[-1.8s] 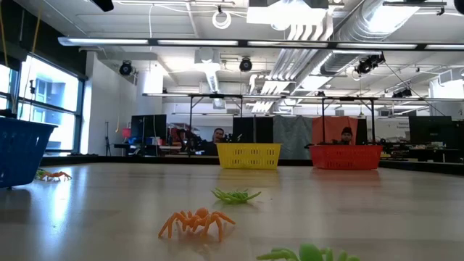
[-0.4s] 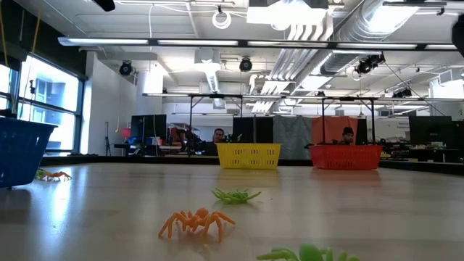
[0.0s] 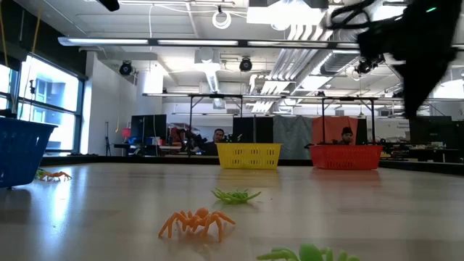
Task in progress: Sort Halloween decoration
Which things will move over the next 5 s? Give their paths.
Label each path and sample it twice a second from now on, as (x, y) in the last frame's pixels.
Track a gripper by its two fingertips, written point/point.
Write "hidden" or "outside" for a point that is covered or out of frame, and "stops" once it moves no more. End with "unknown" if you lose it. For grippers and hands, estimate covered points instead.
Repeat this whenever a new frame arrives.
robot's left gripper: (117, 6)/outside (117, 6)/outside (117, 6)/outside (116, 6)/outside (117, 6)/outside (126, 4)/outside (124, 4)/outside (124, 4)/outside (120, 5)/outside (116, 6)/outside (115, 7)/outside
robot's right gripper: (410, 119)/(410, 119) (336, 126)/(336, 126) (339, 132)/(340, 132) (342, 134)/(348, 132) (376, 94)/(383, 100) outside outside outside outside (314, 128)/(314, 128) (236, 94)/(236, 94)

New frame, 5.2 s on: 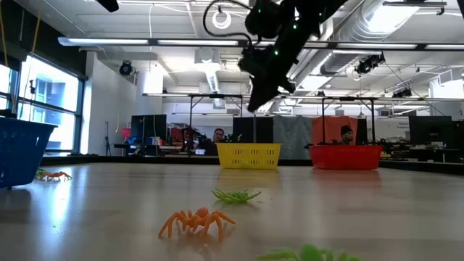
robot's left gripper: (116, 7)/outside (117, 7)/outside (117, 7)/outside (116, 7)/outside (124, 9)/outside (130, 13)/(127, 3) (133, 15)/(130, 6) (141, 21)/(140, 14) (141, 20)/(140, 13) (137, 21)/(135, 13) (144, 19)/(145, 11)
robot's right gripper: (250, 110)/(250, 110) (257, 132)/(257, 132) (255, 131)/(263, 132) (296, 69)/(300, 75) outside outside outside outside outside outside (336, 48)/(336, 48)

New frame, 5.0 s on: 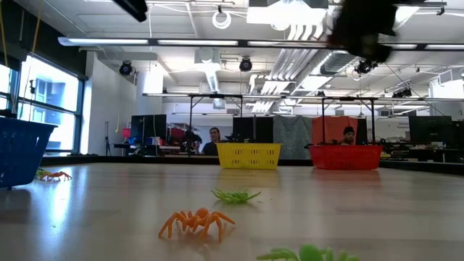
robot's left gripper: (144, 19)/(145, 11) outside outside outside outside outside outside outside outside (162, 24)/(162, 24) outside
robot's right gripper: (336, 48)/(336, 48) outside outside outside outside outside outside outside outside (297, 35)/(301, 47) (308, 50)/(312, 59)

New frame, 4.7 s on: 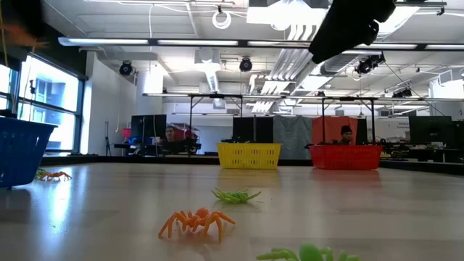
robot's left gripper: (47, 34)/(47, 34) outside outside outside outside outside outside outside outside outside outside
robot's right gripper: (310, 52)/(314, 61) (307, 49)/(311, 59) (310, 49)/(314, 60) outside outside outside outside outside outside outside outside

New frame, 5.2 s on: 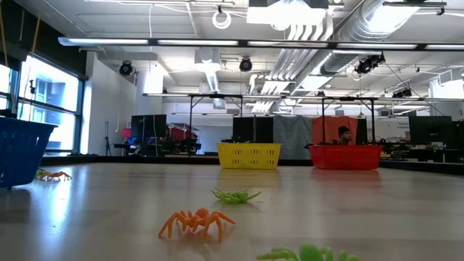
green toy spider: hidden hidden hidden hidden hidden hidden hidden (287, 48) (252, 108) (244, 133) (242, 143)
robot's left gripper: outside outside outside outside outside outside outside (273, 57)/(273, 57) (245, 102)/(245, 102) (235, 137)/(235, 137) (233, 140)/(235, 140)
robot's right gripper: outside outside outside outside outside outside outside outside outside outside outside/(397, 12)

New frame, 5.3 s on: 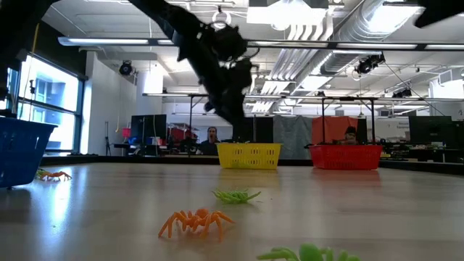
robot's left gripper: (241, 130)/(245, 129) outside outside outside outside outside outside outside outside outside outside
robot's right gripper: (420, 4)/(417, 23) outside outside outside outside outside outside outside outside outside outside

